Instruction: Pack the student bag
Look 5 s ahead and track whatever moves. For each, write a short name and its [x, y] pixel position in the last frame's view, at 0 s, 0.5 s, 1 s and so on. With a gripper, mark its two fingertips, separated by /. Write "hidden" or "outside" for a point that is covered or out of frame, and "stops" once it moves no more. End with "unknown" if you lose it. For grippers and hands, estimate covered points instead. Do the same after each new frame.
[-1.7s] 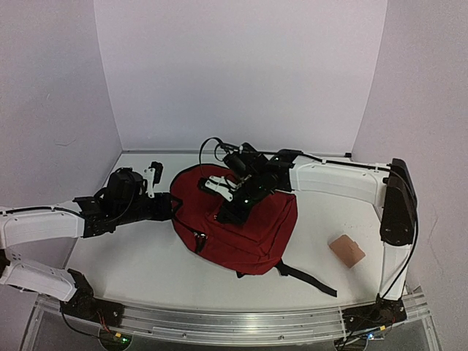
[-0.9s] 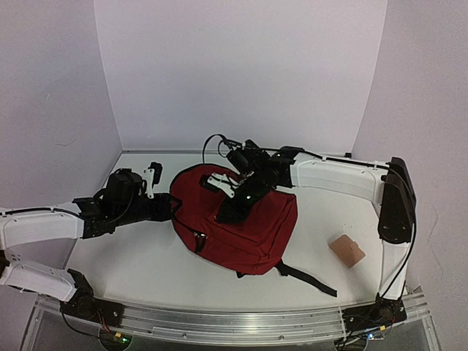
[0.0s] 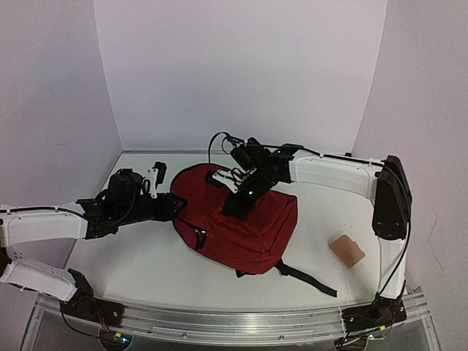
red backpack: [236, 219] [236, 219] [236, 219] [236, 220] [235, 220] [234, 221] [229, 226] [232, 224] [244, 220] stops
left gripper: [187, 204]/[187, 201] [210, 217]/[210, 215] [216, 221]/[218, 218] [217, 222]/[218, 219] [213, 220]/[214, 217] [210, 220]/[210, 217] [195, 222]/[196, 219] [205, 221]/[206, 218] [237, 226]/[238, 223] [237, 241]/[246, 227] [226, 240]/[240, 221]
right gripper: [222, 212]/[224, 215] [222, 213]/[224, 216] [222, 212]/[224, 215] [223, 210]/[226, 213] [229, 203]/[232, 206] [233, 200]/[235, 203] [249, 185]/[251, 187] [248, 171]/[250, 173] [243, 165]/[246, 167] [289, 167]/[292, 170] [334, 216]/[337, 220]

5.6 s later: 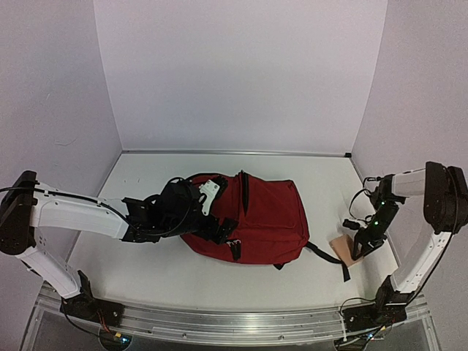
tan wallet: [347, 251] [352, 219] [340, 194] [295, 193] [277, 211] [270, 215] [260, 196] [235, 184] [226, 188] stops
left gripper: [224, 241]/[238, 222] [228, 233]/[242, 214] [236, 220]/[246, 203] [247, 203]/[248, 194] [250, 209]/[250, 204] [256, 213]/[258, 208] [252, 195]/[253, 191] [231, 183]/[231, 180] [222, 187]/[222, 184] [217, 189]/[217, 186] [218, 189]/[218, 186]
right gripper: [352, 256]/[355, 260] [360, 225]/[363, 228] [352, 201]/[354, 205] [313, 200]/[316, 204] [296, 216]/[299, 219] [290, 218]/[293, 222] [287, 183]/[291, 187] [270, 165]/[273, 169] [247, 176]/[252, 181] [237, 185]/[244, 192] [239, 185]/[244, 190]

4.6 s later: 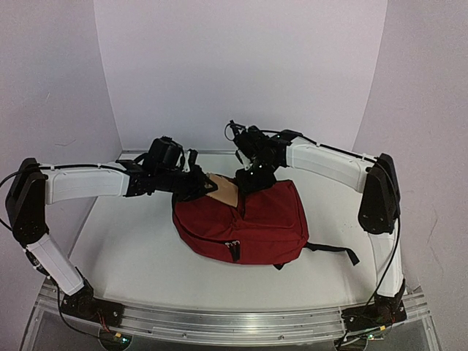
tan wallet: [222, 189] [224, 190] [235, 189] [241, 191] hidden hidden hidden hidden hidden hidden hidden
left gripper: [217, 189]/[217, 186] [219, 189]/[219, 186] [231, 189]/[231, 186] [238, 189]/[238, 187] [240, 191]/[240, 187] [247, 192]/[247, 188] [234, 201]/[238, 193] [195, 227]/[214, 213] [185, 247]/[201, 235] [182, 223]/[188, 216] [182, 217]/[190, 210]
right gripper: [238, 186]/[244, 193] [240, 184]/[244, 189] [241, 179]/[244, 183] [240, 178]/[244, 181] [240, 178]/[243, 182] [240, 179]/[244, 182] [246, 173]/[251, 179] [257, 173]/[262, 176] [258, 185]/[262, 188] [265, 197]/[271, 201] [267, 196]/[278, 200]

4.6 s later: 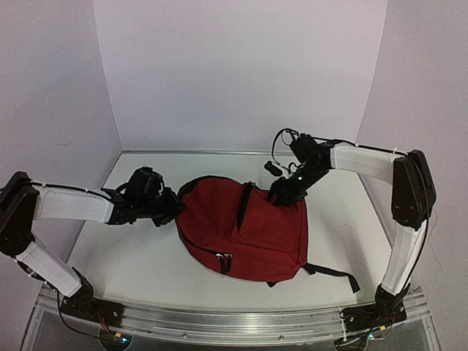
red backpack: [244, 230] [244, 227] [243, 225] [240, 230] [231, 237] [229, 238] [228, 232] [227, 226] [225, 219] stops
left gripper: [182, 211]/[186, 206] [182, 219]/[192, 211] [183, 226]/[198, 215] [184, 205]/[190, 201] [170, 192]/[185, 178] [167, 225]/[182, 212] [177, 217]/[191, 206] [189, 197]/[202, 189] [201, 177]/[214, 171] [216, 184]/[224, 179] [231, 196]/[234, 191]
right gripper: [267, 200]/[274, 205] [267, 195]/[279, 198] [267, 192]/[283, 194] [266, 213]/[276, 216] [266, 209]/[280, 213] [265, 202]/[280, 208] [266, 202]/[280, 208] [268, 203]/[280, 208] [270, 204]/[281, 209] [268, 202]/[275, 206] [266, 200]/[269, 203]

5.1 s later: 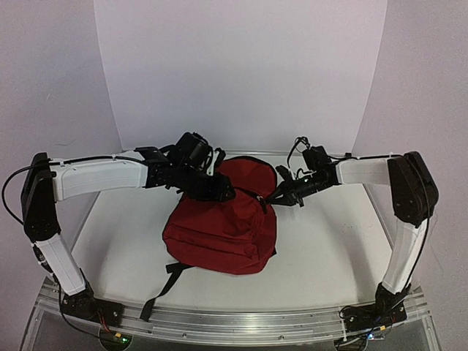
left gripper: [233, 197]/[235, 192] [247, 205]/[251, 200] [261, 213]/[266, 208] [257, 211]/[262, 206] [247, 207]/[252, 202] [245, 207]/[251, 200] [247, 209]/[252, 203] [248, 212]/[254, 206] [249, 214]/[253, 209] [248, 205]/[251, 201] [248, 197]/[250, 193]

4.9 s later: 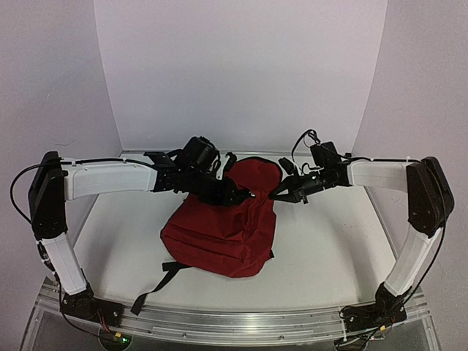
left gripper: [248, 197]/[250, 193] [248, 199]/[252, 194] [249, 202]/[253, 195] [248, 208]/[253, 199] [247, 205]/[251, 197] [241, 199]/[245, 194] [242, 202]/[246, 196] [246, 203]/[249, 198] stops
right gripper: [268, 195]/[271, 198] [269, 195]/[272, 198] [269, 195]/[272, 198] [269, 195]/[272, 198] [269, 195]/[272, 198] [271, 190]/[274, 195] [275, 179]/[281, 189] [267, 192]/[272, 198] [260, 204]/[264, 207] [258, 205]/[262, 208] [256, 206]/[259, 209]

